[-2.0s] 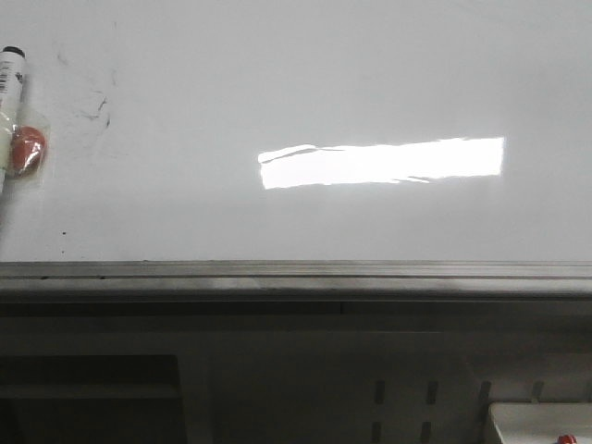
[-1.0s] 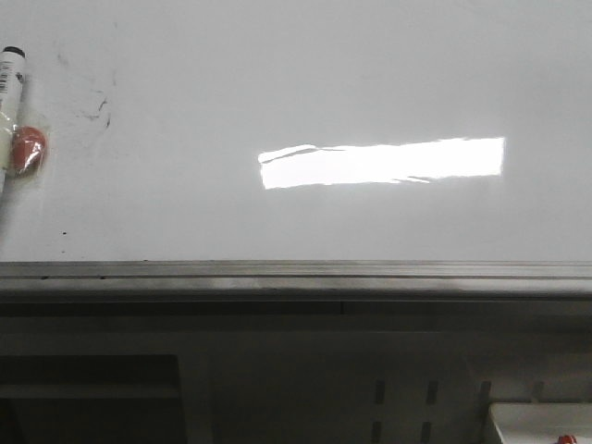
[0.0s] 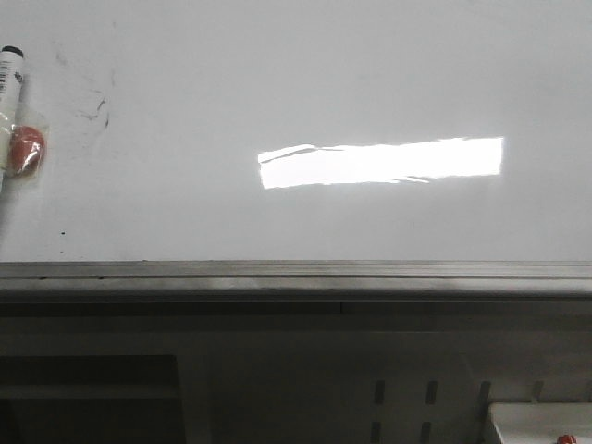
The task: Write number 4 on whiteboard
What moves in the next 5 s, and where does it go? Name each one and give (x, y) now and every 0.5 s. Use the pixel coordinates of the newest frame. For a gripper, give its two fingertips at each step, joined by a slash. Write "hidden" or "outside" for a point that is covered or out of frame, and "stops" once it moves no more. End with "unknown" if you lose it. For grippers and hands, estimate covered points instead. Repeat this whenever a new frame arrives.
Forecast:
white marker with taped red magnet: (8, 130) (8, 130) (8, 130) (12, 128) (23, 124) (71, 103) (210, 101) (289, 105) (304, 98) (302, 62) (309, 29)
robot's left gripper: outside outside outside outside (19, 169)/(70, 165) (79, 150)/(90, 150) (192, 144)/(199, 156) (283, 142)/(289, 158) (293, 148)/(298, 165) (272, 114)/(288, 155) outside
robot's right gripper: outside outside outside outside outside outside (569, 70)/(581, 75) (449, 3)/(484, 20) (358, 72)/(394, 73) (364, 60)/(377, 61) outside

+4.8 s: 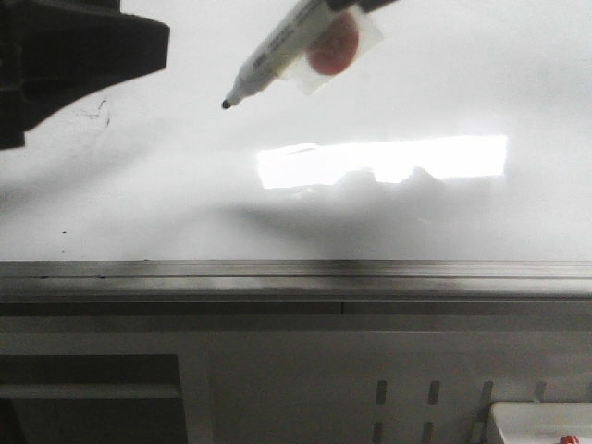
white marker with taped red magnet: (305, 29) (316, 30) (335, 58) (360, 33) (364, 49) (348, 107) (305, 92) (263, 77) (238, 66) (142, 95) (130, 112)
robot's left gripper: outside/(183, 16) outside outside outside outside outside/(163, 8) (186, 27)/(218, 65) (233, 76)/(260, 114) (252, 91)/(260, 105) (159, 133)/(171, 131) (151, 142)/(163, 135)
robot's right gripper: outside outside (356, 54)/(370, 54) (457, 26)/(469, 28) outside (397, 69)/(410, 69) outside outside outside outside outside

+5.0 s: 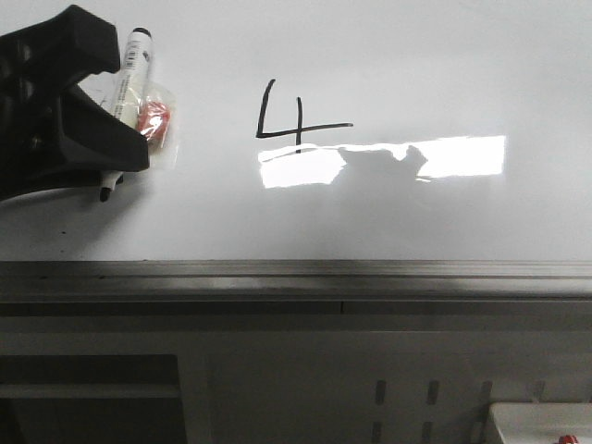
robot's left gripper: (151, 142)/(163, 135) (138, 136)/(185, 107) outside outside outside outside outside outside stops

